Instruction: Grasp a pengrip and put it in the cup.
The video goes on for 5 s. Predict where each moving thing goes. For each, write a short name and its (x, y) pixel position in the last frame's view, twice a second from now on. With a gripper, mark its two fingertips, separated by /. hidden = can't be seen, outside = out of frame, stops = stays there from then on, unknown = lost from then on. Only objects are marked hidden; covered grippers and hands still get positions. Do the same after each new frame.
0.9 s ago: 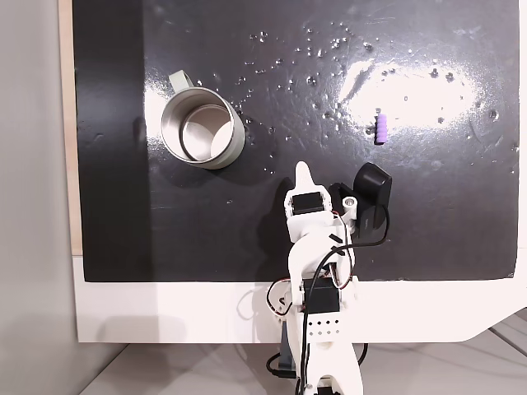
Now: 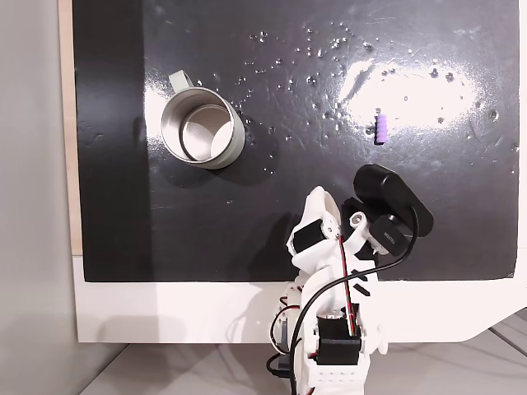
gripper: (326, 193)/(326, 193) (374, 175)/(374, 175) (398, 153)/(368, 147) (411, 132)/(382, 127) (405, 129)/(379, 125) (401, 131)/(377, 127) (397, 132)/(395, 131) (395, 111)/(395, 111) (340, 88)/(340, 88) (247, 102)/(247, 102) (200, 120)/(200, 120)

